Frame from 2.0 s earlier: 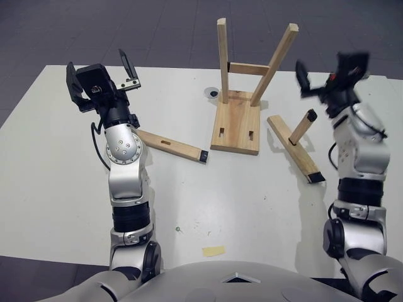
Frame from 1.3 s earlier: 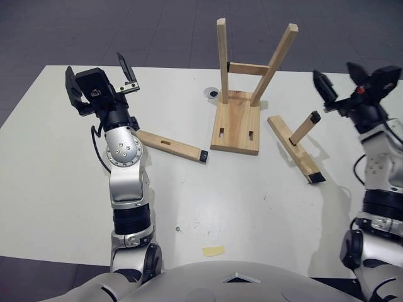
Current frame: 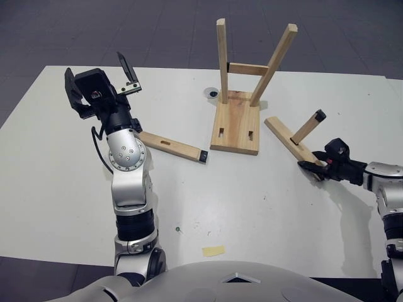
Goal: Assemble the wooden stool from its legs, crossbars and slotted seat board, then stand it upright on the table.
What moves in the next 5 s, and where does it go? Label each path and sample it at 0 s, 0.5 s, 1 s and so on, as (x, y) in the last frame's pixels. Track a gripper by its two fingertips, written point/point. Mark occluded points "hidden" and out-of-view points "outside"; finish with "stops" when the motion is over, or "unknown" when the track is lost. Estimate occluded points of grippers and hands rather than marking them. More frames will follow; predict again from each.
wooden leg with crossbar: (297, 142) (328, 108) (305, 94) (272, 94) (262, 92) (254, 93) (235, 92) (214, 93) (199, 96) (200, 94) (204, 95)
left gripper: (68, 68)/(118, 52) (112, 75)/(155, 65) (187, 41)/(214, 30) (229, 36)/(244, 28) (222, 55)/(234, 51) (214, 60)/(224, 57) (200, 60)/(212, 56) (184, 63)/(196, 60) (169, 70)/(182, 67) (168, 68)/(181, 65) (173, 70)/(186, 66)
right gripper: (298, 163)/(312, 153) (323, 135)/(338, 125) (299, 127)/(313, 115) (265, 129)/(279, 115) (256, 128)/(270, 113) (258, 130)/(272, 113) (268, 144)/(284, 120) (281, 141)/(300, 119) (284, 116)/(311, 106) (261, 123)/(292, 115) (260, 126)/(294, 118)

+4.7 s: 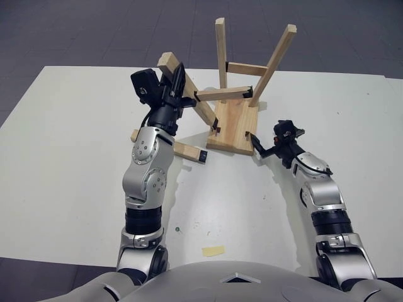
wooden leg with crossbar: (201, 93) (205, 97) (205, 98) (209, 99) (216, 101) (221, 101) (218, 98) (214, 95) stops
left gripper: (169, 67)/(182, 63) (176, 72)/(188, 69) (175, 73)/(187, 70) (181, 74)/(193, 71) (190, 75)/(203, 73) (197, 76)/(211, 75) (194, 76)/(208, 77) (191, 77)/(206, 79) (175, 53)/(209, 52) (80, 12)/(118, 0) (67, 0)/(109, 0)
right gripper: (250, 133)/(283, 125) (267, 121)/(301, 114) (257, 134)/(288, 122) (257, 135)/(287, 122) (258, 133)/(288, 118) (258, 130)/(288, 114) (256, 125)/(287, 109) (255, 121)/(286, 104) (260, 117)/(292, 100) (276, 44)/(305, 3) (195, 160)/(202, 120)

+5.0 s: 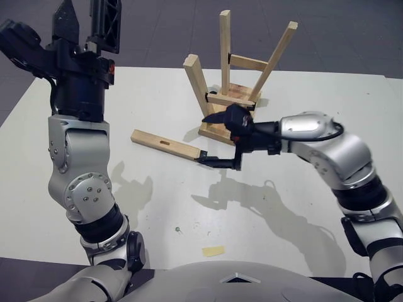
slotted wooden leg: (169, 146) (169, 146) (169, 146) (167, 148) (159, 137) (149, 110) (146, 98) (145, 99) (147, 92) (147, 88) (147, 84)
left gripper: (67, 0)/(109, 0) (84, 12)/(122, 0) (89, 28)/(123, 5) (91, 56)/(119, 30) (100, 74)/(126, 48) (110, 84)/(129, 63) (118, 73)/(132, 62) (111, 69)/(119, 59) (115, 67)/(124, 59) (123, 61)/(136, 59) (131, 55)/(148, 58)
right gripper: (195, 160)/(202, 120) (184, 164)/(198, 140) (182, 165)/(192, 140) (180, 164)/(187, 144) (176, 151)/(182, 137) (170, 131)/(178, 117) (170, 125)/(180, 109) (171, 127)/(180, 111) (177, 126)/(187, 105) (192, 130)/(203, 95) (207, 134)/(218, 84)

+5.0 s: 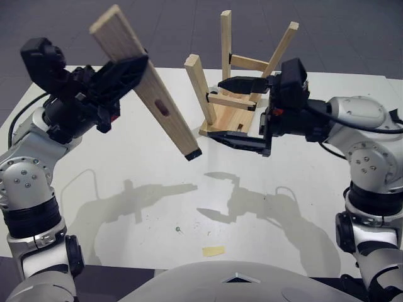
slotted wooden leg: (147, 84) (191, 104) (204, 107) (208, 105) (211, 107) (213, 115) (213, 124) (213, 135) (221, 132) (257, 113) (286, 98)
left gripper: (131, 55)/(148, 58) (192, 82)/(206, 101) (208, 85)/(221, 108) (213, 84)/(226, 105) (216, 86)/(229, 106) (219, 93)/(230, 113) (219, 97)/(230, 118) (213, 77)/(224, 118) (162, 29)/(180, 60) (87, 13)/(114, 10) (90, 56)/(120, 49)
right gripper: (207, 134)/(218, 84) (210, 135)/(217, 90) (205, 134)/(212, 100) (198, 134)/(205, 111) (193, 134)/(202, 118) (192, 134)/(202, 118) (192, 136)/(202, 120) (193, 140)/(199, 127) (201, 137)/(203, 126) (238, 112)/(242, 105) (271, 91)/(277, 87)

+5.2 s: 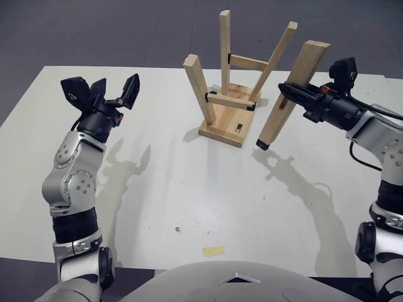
wooden stool seat with two attached legs: (239, 88) (239, 88) (239, 88) (239, 88) (239, 88) (241, 88) (242, 89) (242, 89) (242, 89) (245, 89) (253, 90)
wooden leg with crossbar: (212, 93) (212, 93) (212, 93) (212, 93) (213, 93) (219, 95) (224, 97) (224, 97) (220, 95) (229, 97) (242, 101)
slotted wooden leg: (292, 94) (302, 95) (298, 101) (293, 107) (289, 110) (289, 104) (289, 99) (285, 99) (281, 96) (290, 97) (302, 98)
left gripper: (105, 79)/(137, 74) (123, 103)/(159, 98) (125, 99)/(162, 93) (127, 95)/(165, 89) (130, 91)/(169, 85) (136, 88)/(175, 84) (142, 84)/(182, 82) (147, 72)/(189, 70) (147, 73)/(189, 71) (140, 70)/(182, 67) (151, 66)/(194, 63)
right gripper: (278, 86)/(286, 84) (300, 81)/(309, 84) (298, 87)/(307, 91) (296, 93)/(304, 98) (293, 97)/(302, 102) (290, 91)/(300, 96) (287, 85)/(297, 91) (280, 87)/(292, 91) (277, 83)/(289, 88) (286, 84)/(298, 88) (298, 86)/(309, 90)

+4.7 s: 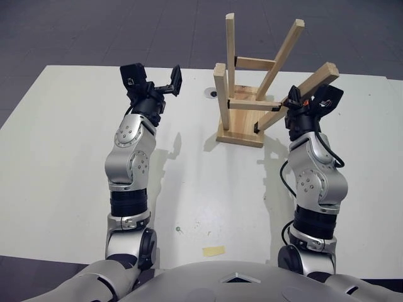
wooden stool seat with two attached legs: (248, 89) (256, 91) (255, 92) (251, 92) (248, 92) (245, 91) (241, 90) stops
wooden leg with crossbar: (236, 99) (246, 103) (250, 107) (248, 109) (245, 109) (240, 109) (236, 108) (236, 105) (232, 102) stops
slotted wooden leg: (297, 98) (305, 98) (308, 100) (305, 102) (299, 103) (292, 102) (288, 98) (287, 99) stops
left gripper: (135, 68)/(178, 65) (161, 65)/(205, 62) (164, 62)/(208, 59) (166, 57)/(212, 54) (171, 56)/(216, 55) (174, 58)/(218, 58) (168, 59)/(212, 59) (169, 57)/(213, 57) (165, 56)/(210, 55) stops
right gripper: (293, 86)/(305, 90) (300, 86)/(312, 90) (302, 89)/(315, 91) (298, 92)/(311, 94) (291, 94)/(304, 95) (283, 94)/(297, 95) (278, 90)/(293, 90) (277, 92)/(292, 92) (270, 95)/(294, 94) (270, 80)/(304, 79) (283, 53)/(317, 50)

